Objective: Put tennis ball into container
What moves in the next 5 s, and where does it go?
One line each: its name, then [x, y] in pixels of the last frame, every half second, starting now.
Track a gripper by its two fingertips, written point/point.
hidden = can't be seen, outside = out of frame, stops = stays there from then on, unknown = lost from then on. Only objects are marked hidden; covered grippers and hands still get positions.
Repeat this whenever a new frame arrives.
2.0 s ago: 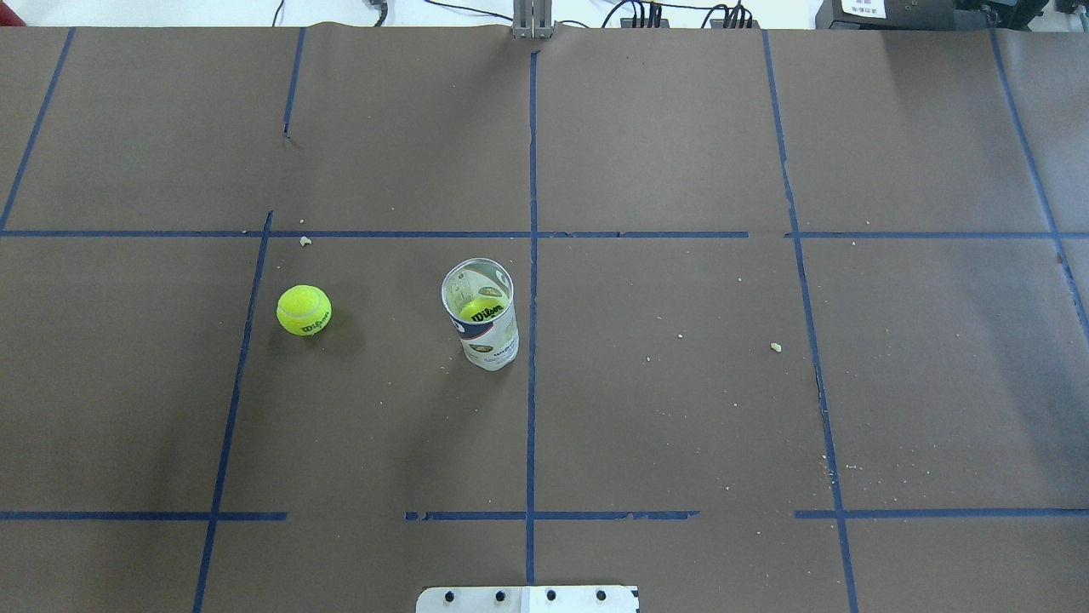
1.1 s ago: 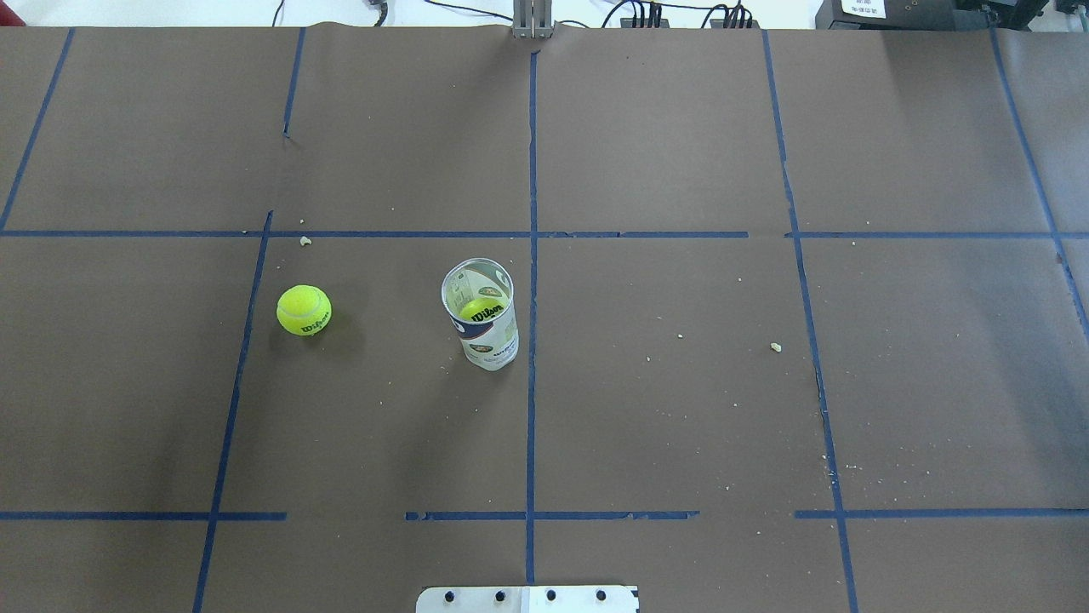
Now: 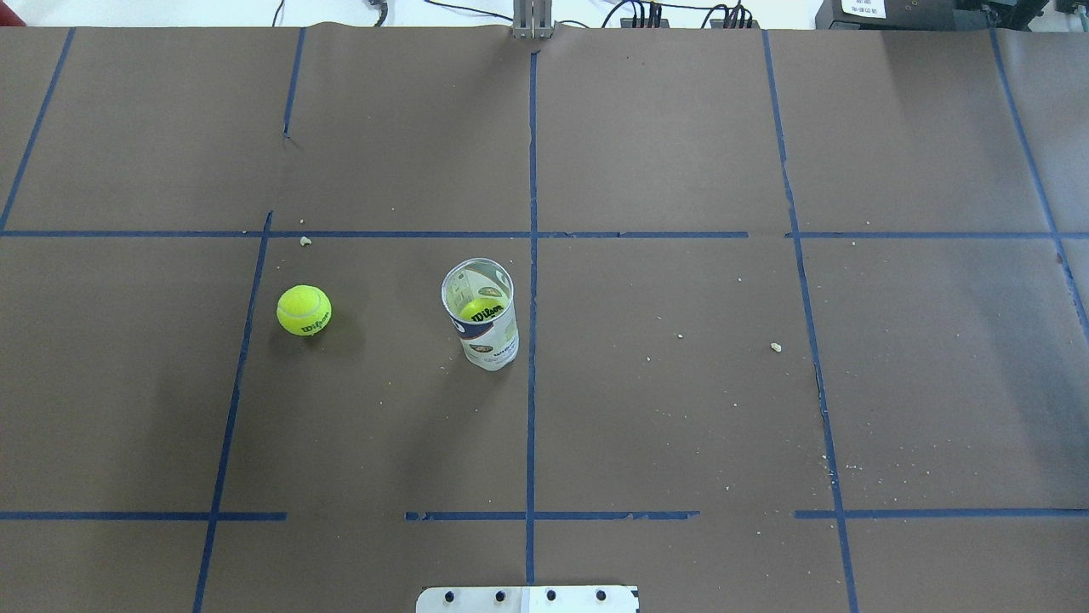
yellow tennis ball: [305, 310] [305, 310] [305, 310] [305, 310] [305, 310] [305, 310] [327, 294] [395, 263] [465, 247] [473, 258] [476, 273]
robot's left gripper: outside [104, 249]/[166, 224] [233, 291]/[296, 261] [261, 315]/[322, 286] [266, 323]/[325, 295] [276, 327]/[330, 302] [306, 313]/[347, 293] [373, 281]/[417, 247] [452, 275]/[495, 230] [455, 283]/[497, 241] [455, 292]/[497, 253]

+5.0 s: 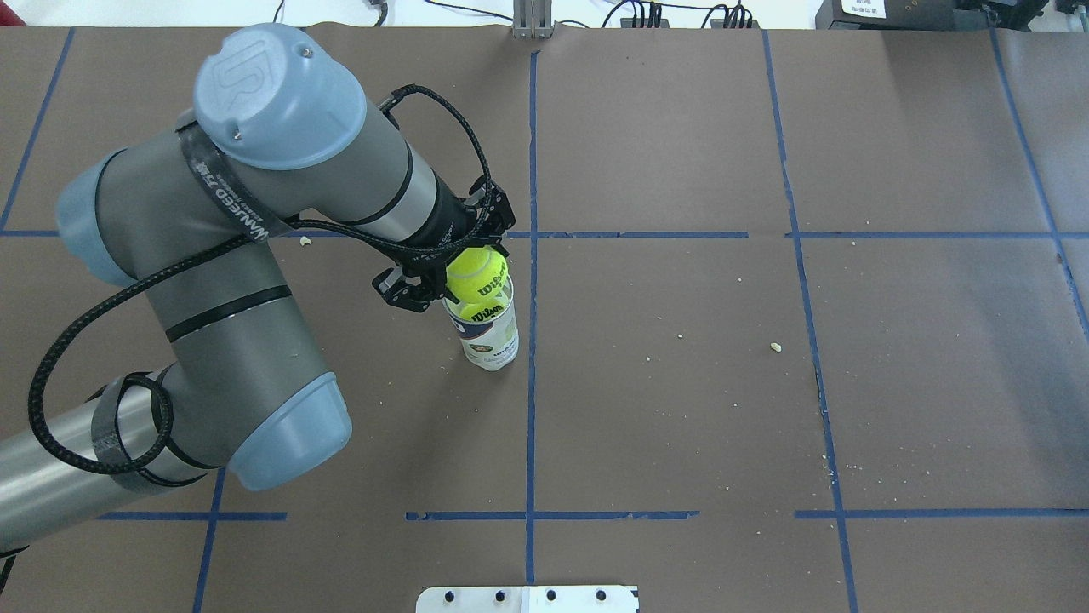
yellow tennis ball: [476, 274] [476, 283] [473, 285] [475, 290] [478, 294] stops
robot's left gripper: [456, 294]/[498, 255] [454, 301]/[496, 262] [449, 304]/[495, 262] [439, 308]/[500, 253] [349, 278]/[419, 238] [150, 237]/[225, 228] outside outside outside outside outside

